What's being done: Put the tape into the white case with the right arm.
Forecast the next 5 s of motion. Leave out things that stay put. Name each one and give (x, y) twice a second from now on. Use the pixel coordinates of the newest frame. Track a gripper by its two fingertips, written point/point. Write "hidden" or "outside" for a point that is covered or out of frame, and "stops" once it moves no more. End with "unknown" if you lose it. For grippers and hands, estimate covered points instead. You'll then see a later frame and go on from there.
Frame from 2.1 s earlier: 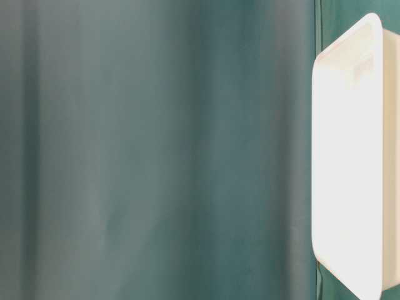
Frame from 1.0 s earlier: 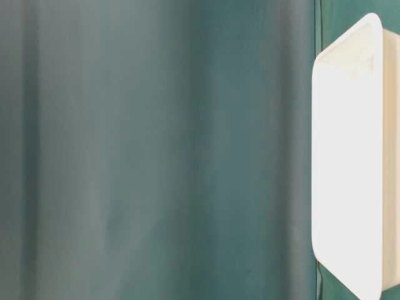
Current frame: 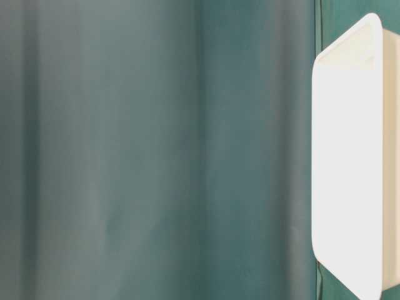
yellow tape roll: hidden hidden hidden hidden hidden hidden hidden hidden hidden (386, 97) (368, 96)
robot's right gripper: outside outside outside outside/(340, 42) outside/(359, 83) outside outside outside outside outside/(399, 72) (390, 74)/(385, 77)

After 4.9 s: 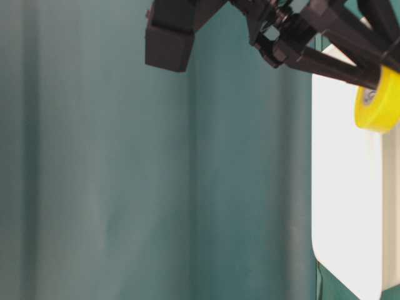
yellow tape roll: (379, 97) (344, 89) (348, 84) (372, 89) stops
robot's right gripper: (399, 69)/(394, 73) (345, 86)/(341, 87) (346, 75)/(343, 76) (353, 77)/(334, 78) (343, 40)/(325, 45) outside outside outside outside outside outside

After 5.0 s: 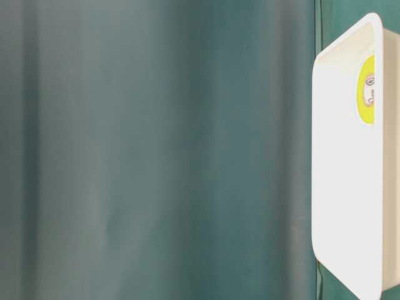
teal tape roll: hidden hidden hidden hidden hidden hidden hidden hidden (380, 84) (326, 99) (303, 98)
robot's right gripper: outside outside outside outside outside outside outside outside (373, 89)/(368, 92) (312, 101)/(310, 101) (291, 98)/(288, 97)

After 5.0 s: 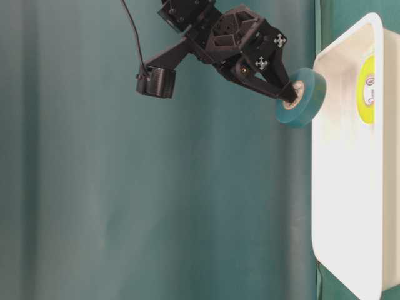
teal tape roll: (301, 97) (344, 106) (346, 108) stops
robot's right gripper: (290, 98)/(288, 97) (304, 99)/(288, 91) (317, 75)/(299, 70) (311, 5)/(293, 7) outside outside outside outside outside outside outside

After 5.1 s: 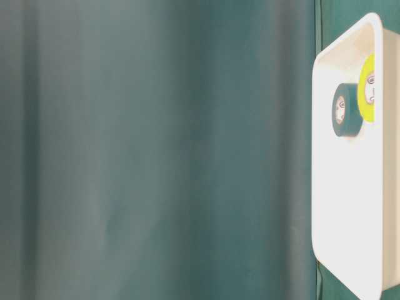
red tape roll: hidden hidden hidden hidden (398, 1) hidden (399, 156) (354, 149) (360, 152) (366, 155) (373, 158)
robot's right gripper: outside outside outside outside outside outside outside (367, 146)/(362, 146) (336, 146)/(332, 144) (333, 149)/(330, 148) (342, 154)/(322, 146)

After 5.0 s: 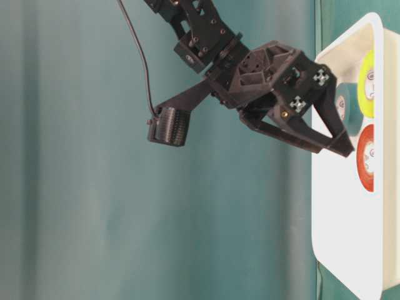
robot's right gripper: (342, 154)/(322, 146) (344, 113)/(325, 109) (343, 30)/(323, 37) outside outside outside outside outside outside outside outside

